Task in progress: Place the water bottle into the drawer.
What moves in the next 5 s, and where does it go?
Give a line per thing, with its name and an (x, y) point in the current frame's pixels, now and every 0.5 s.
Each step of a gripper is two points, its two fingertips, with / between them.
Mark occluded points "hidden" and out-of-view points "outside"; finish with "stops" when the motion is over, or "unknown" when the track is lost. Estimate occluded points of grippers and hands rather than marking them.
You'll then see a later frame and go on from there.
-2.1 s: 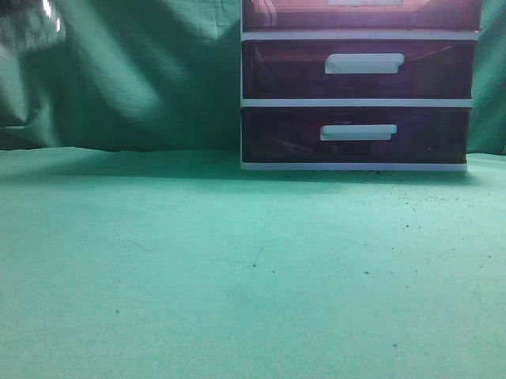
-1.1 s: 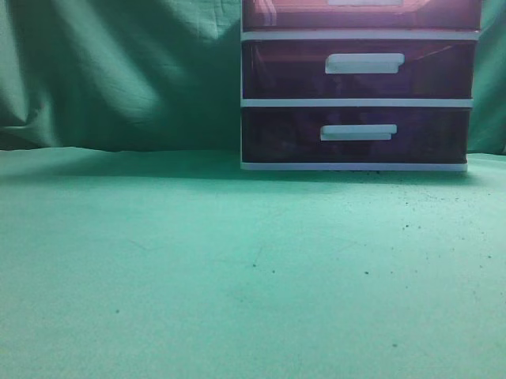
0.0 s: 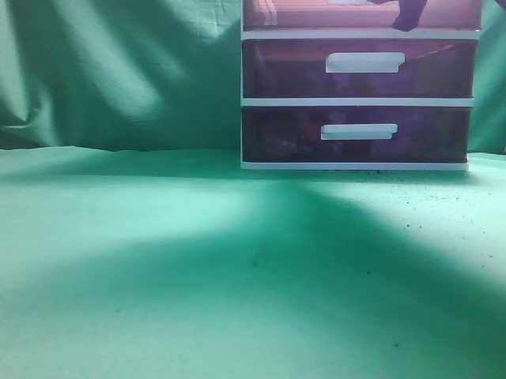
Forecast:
clear water bottle: hidden hidden hidden hidden hidden hidden hidden hidden (330, 7) (379, 8) (372, 8)
translucent purple drawer: (361, 13) (361, 13) (375, 10) (370, 9) stops
black robot gripper: (402, 29)/(372, 2) (403, 36)/(372, 1) (465, 21)/(451, 0) (464, 18)/(451, 0) (468, 19)/(455, 0) (472, 21)/(459, 0) (472, 22)/(459, 0) (472, 22)/(459, 0) (472, 23)/(459, 0) (471, 22)/(458, 0) (460, 21)/(447, 0)

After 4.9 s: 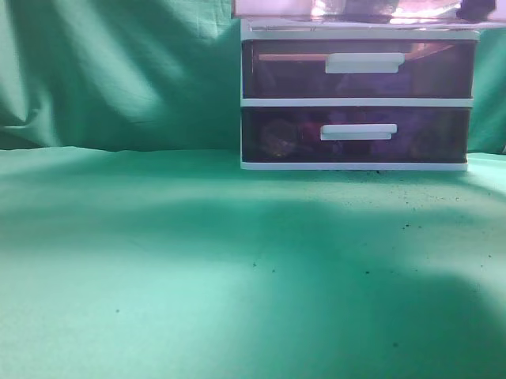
clear water bottle: (378, 8) (355, 10) (348, 14) (342, 17) stops
black robot gripper: (468, 21)/(455, 0) (437, 20)/(422, 0) (419, 24)/(394, 1) (402, 28)/(367, 4) (406, 39)/(368, 26) outside outside outside outside outside outside

